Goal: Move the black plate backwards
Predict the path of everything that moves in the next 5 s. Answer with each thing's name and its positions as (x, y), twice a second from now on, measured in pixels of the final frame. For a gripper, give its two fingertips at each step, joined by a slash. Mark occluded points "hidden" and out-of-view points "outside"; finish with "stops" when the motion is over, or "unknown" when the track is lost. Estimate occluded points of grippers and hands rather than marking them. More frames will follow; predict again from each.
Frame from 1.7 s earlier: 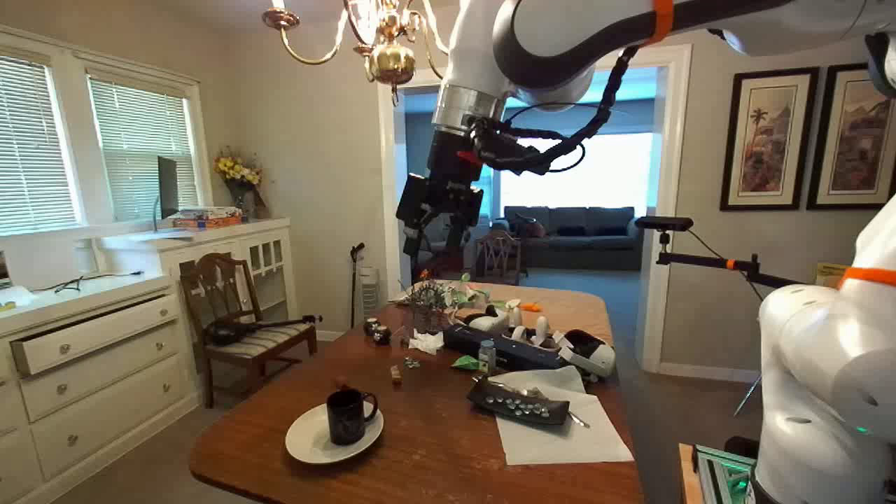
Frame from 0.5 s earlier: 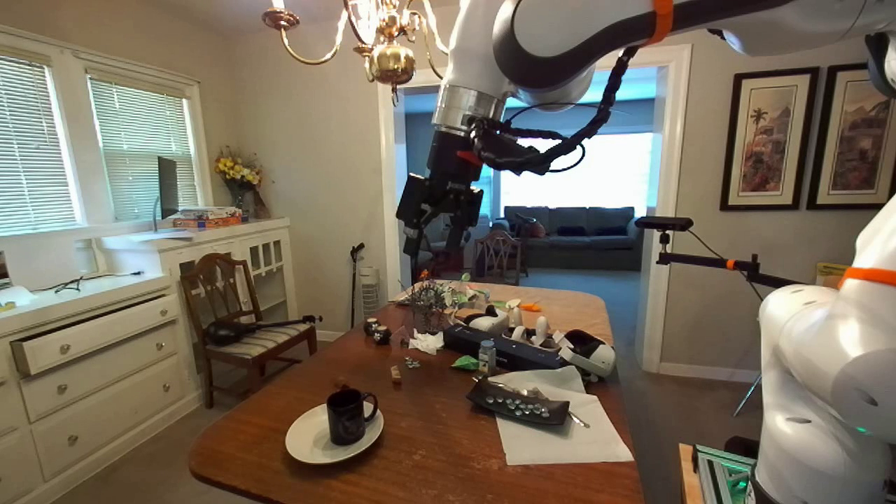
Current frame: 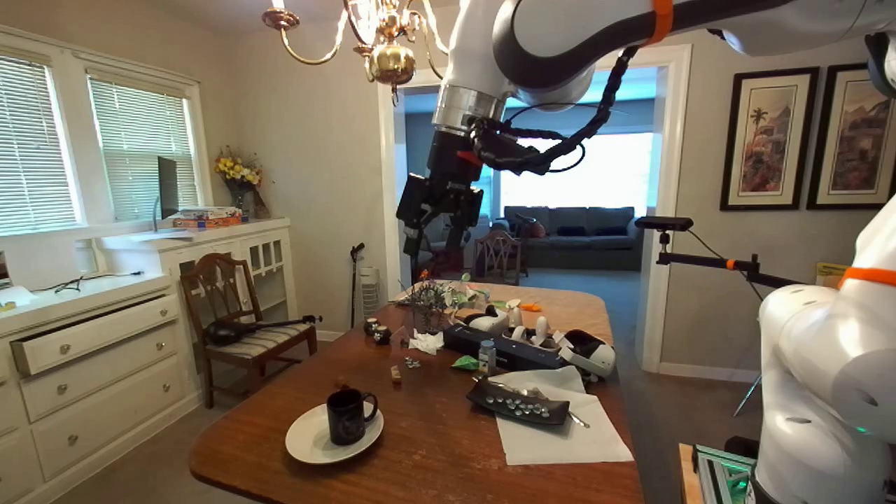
gripper: (450, 252)/(413, 255) (461, 257)/(424, 264) (482, 273)/(448, 289) (492, 294)/(461, 313) (492, 297)/(460, 316) (495, 318)/(466, 338) (492, 348)/(467, 370) (483, 365)/(460, 387) (476, 367)/(456, 389) (477, 376)/(458, 398) (488, 382)/(471, 406)

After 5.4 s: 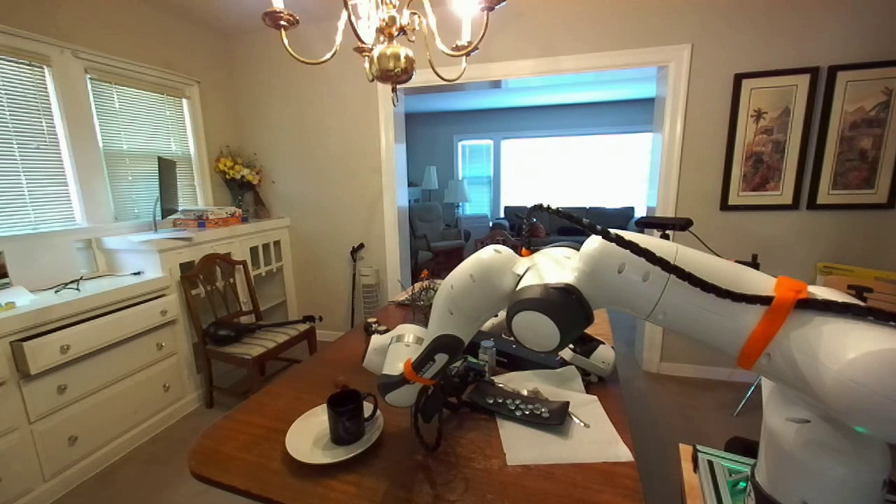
black rectangular plate: (518, 405) (524, 405) (528, 404) (525, 399) (518, 386) (500, 363) (475, 349) (462, 355) (457, 369) (456, 384) (456, 393)
gripper: (494, 382)/(477, 405) (497, 385)/(486, 400) (490, 392)/(488, 394) (486, 391)/(484, 393) (481, 382)/(480, 385) (466, 357)/(464, 360) (439, 348)/(438, 351) (422, 357)/(421, 360) (422, 375)/(421, 377) (418, 394)/(417, 397) (418, 398)/(417, 401)

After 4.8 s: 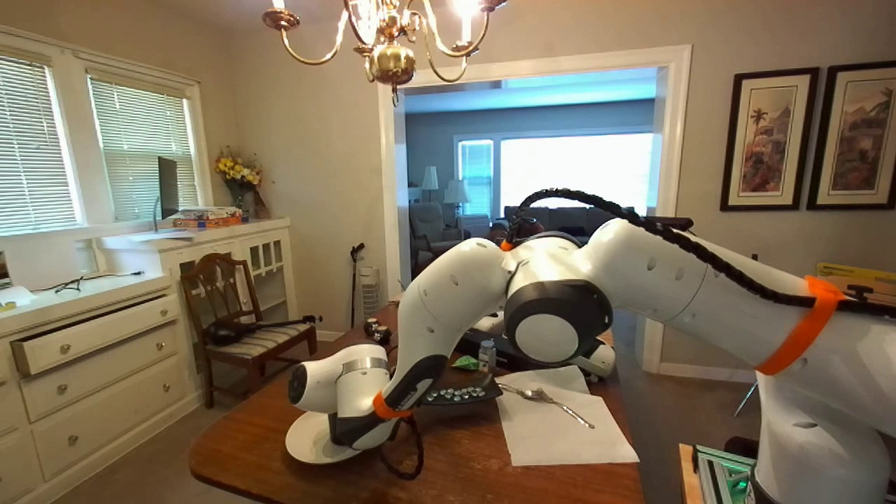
black rectangular plate: (455, 393) (456, 392) (449, 385) (460, 381) (470, 378) (466, 383) (447, 403) (437, 417) stops
gripper: (418, 399)/(417, 402) (420, 399)/(419, 402) (413, 398)/(413, 401) (423, 390)/(423, 393) (440, 383)/(439, 386) (429, 392)/(429, 395) (414, 411)/(414, 415) (405, 431)/(404, 434) (408, 429)/(407, 433) (412, 412)/(409, 436) (404, 403)/(395, 445)

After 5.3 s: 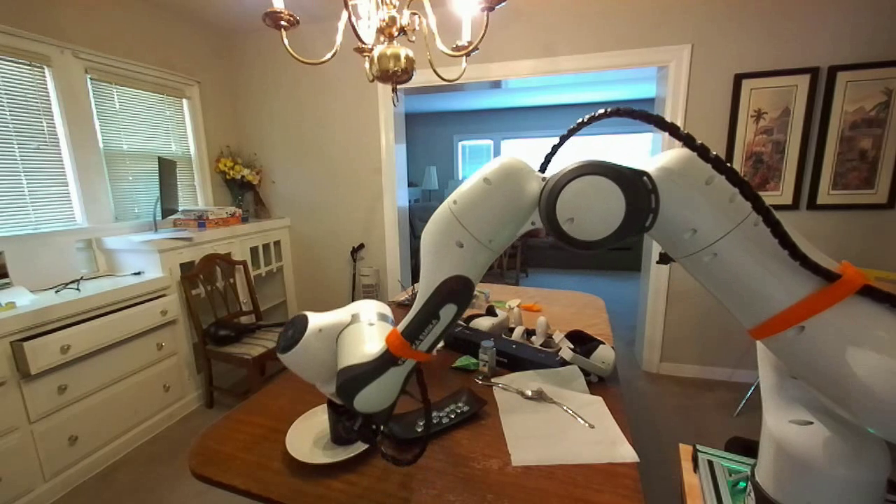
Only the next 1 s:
gripper: (401, 394)/(386, 434) (446, 348)/(425, 375) (484, 358)/(462, 374)

